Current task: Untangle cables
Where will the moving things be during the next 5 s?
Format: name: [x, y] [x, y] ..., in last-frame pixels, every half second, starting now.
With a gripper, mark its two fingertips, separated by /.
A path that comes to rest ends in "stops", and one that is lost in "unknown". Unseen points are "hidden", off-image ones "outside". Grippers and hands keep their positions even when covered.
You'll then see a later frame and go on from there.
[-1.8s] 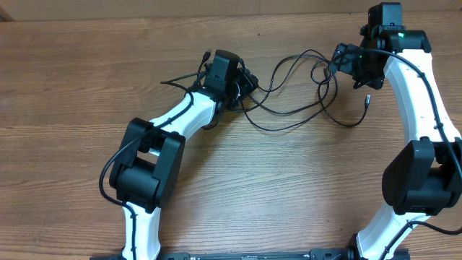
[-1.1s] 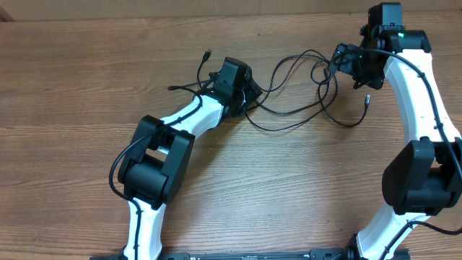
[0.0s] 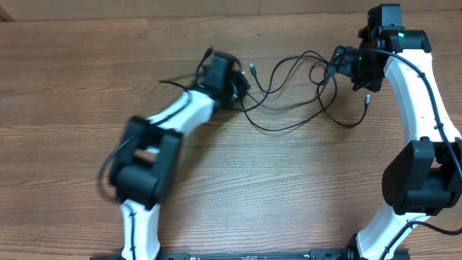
long black cable: [266, 91] [196, 59] [105, 52] [59, 38] [55, 53] [51, 67] [47, 79] [46, 81] stops
black cable with wide USB plug: [290, 92] [283, 94] stops
black cable with slim silver plugs: [295, 90] [282, 88] stops
robot's left gripper: [244, 84]/[244, 84] [183, 23]/[183, 23] [71, 21]/[71, 21] outside outside [32, 76]/[43, 58] [40, 91]/[58, 60] [127, 53]/[155, 33] [243, 46]/[273, 59] [278, 77]/[283, 81] [278, 47]/[278, 47]
robot's right gripper: [328, 70]/[356, 81] [320, 68]/[345, 80] [309, 69]/[336, 81] [284, 70]/[312, 77] [280, 71]/[309, 78] [280, 72]/[309, 79] [280, 72]/[311, 80] [301, 75]/[333, 86] [358, 77]/[388, 97] [358, 78]/[388, 98] [349, 75]/[376, 97]

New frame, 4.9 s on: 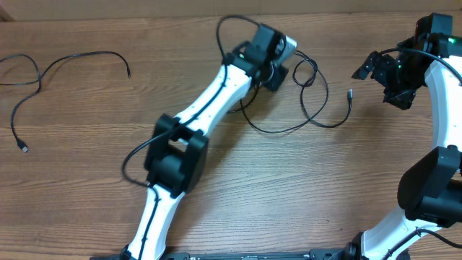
black cable with wide USB plug: [283, 94] [275, 83] [267, 73] [266, 66] [260, 51] [205, 36] [188, 28] [223, 33] [243, 39] [243, 43] [238, 47]
black cable with slim silver plugs: [282, 88] [269, 83] [257, 78] [260, 79] [257, 83] [209, 75] [211, 74] [227, 74] [234, 77] [231, 85] [226, 93]
robot's left gripper: [278, 69]/[278, 69] outside outside outside outside outside outside outside outside stops
robot's right gripper: [354, 77]/[383, 98] [318, 72]/[341, 90] [276, 63]/[293, 77] [261, 54]/[266, 62] [289, 83]/[289, 83] [278, 61]/[294, 72] [248, 55]/[265, 52] [224, 61]/[236, 54] [248, 52]/[248, 51] [261, 38]/[273, 43] [235, 63]/[247, 72]

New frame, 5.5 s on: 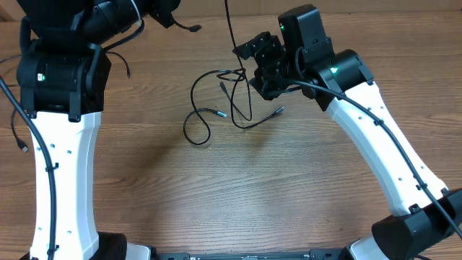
black cable with wide USB plug: [232, 51] [233, 41] [234, 25] [134, 36] [84, 78] [84, 103] [105, 111] [126, 120] stops
black cable with slim silver plugs: [221, 101] [233, 100] [263, 107] [321, 101] [336, 100] [327, 98] [310, 96] [292, 94] [237, 76] [237, 49] [254, 65]
robot's left gripper: outside outside outside outside outside [80, 33]/[82, 31] [92, 62]/[122, 44] [156, 44]/[184, 36] [81, 38]/[111, 23] [63, 59]/[92, 39] [130, 111]/[130, 111]
robot's right gripper: [236, 55]/[250, 81] [235, 75]/[240, 86] [295, 92]/[295, 92] [378, 75]/[378, 76] [392, 76]/[392, 77] [382, 77]/[382, 77] [363, 70]/[363, 70] [308, 52]/[308, 52] [235, 13]/[235, 13] [247, 14]/[247, 14] [263, 19]/[263, 19]

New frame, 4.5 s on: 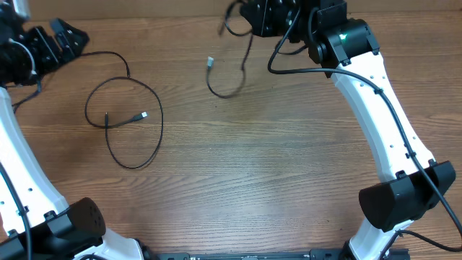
black cable with wide USB plug: [126, 120] [126, 120] [126, 120] [126, 120] [126, 120] [126, 120] [123, 116] [113, 109] [105, 108] stops
black cable with slim silver plugs: [237, 49] [254, 65] [256, 65] [256, 65] [259, 67] [260, 70] [260, 73] [254, 79] [234, 89] [223, 114] [227, 142]
robot's left gripper: [63, 59]/[92, 39] [130, 111]/[130, 111] [148, 150]/[148, 150] [130, 128]/[130, 128] [106, 88]/[106, 88] [143, 120]/[143, 120] [163, 149]/[163, 149] [121, 115]/[122, 115] [92, 91]/[106, 79] [103, 65]/[127, 43] [189, 61]/[219, 55]
robot's right gripper: [247, 14]/[247, 14] [263, 19]/[263, 19] [266, 18]/[266, 18] [266, 20]/[267, 20] [267, 26]/[268, 26] [269, 29]/[269, 29] [269, 30]/[269, 30] [263, 49]/[263, 49] [204, 75]/[204, 75] [217, 86]/[244, 85] [287, 63]/[320, 72]

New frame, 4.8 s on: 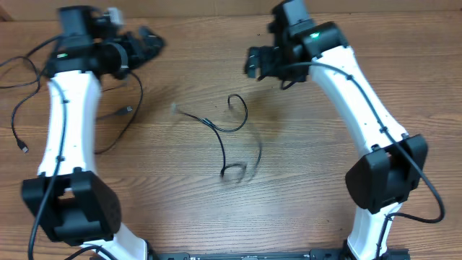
black cable with slim silver plugs: [227, 139] [228, 146] [229, 154] [227, 161] [212, 166] [196, 171] [121, 183] [63, 189] [56, 190] stops
robot's left gripper: [147, 59]/[172, 43] [216, 98]/[250, 94] [228, 146]/[264, 135] [210, 175]/[237, 155] [201, 184]/[227, 164] [189, 170]/[189, 170] [103, 169]/[103, 169] [48, 188]/[48, 187] [39, 202]/[49, 165] outside outside/[27, 108]
robot's right gripper: [252, 69]/[285, 73] [331, 64]/[363, 80] [346, 67]/[378, 85] [346, 68]/[378, 86] [346, 69]/[378, 86] [346, 70]/[378, 87] [341, 68]/[373, 86] [324, 71]/[356, 86] [313, 70]/[346, 83] [361, 32]/[403, 46] [423, 88]/outside

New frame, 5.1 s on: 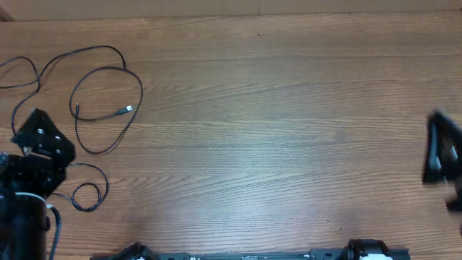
robot's left gripper: [8, 151]/[40, 111] [35, 236]/[81, 208] outside outside [71, 257]/[122, 246] [59, 259]/[109, 242] [73, 209]/[125, 200] [110, 150]/[153, 149] [121, 152]/[160, 152] stops
robot's right gripper: [439, 115]/outside [444, 199]/outside [411, 223]/outside stops

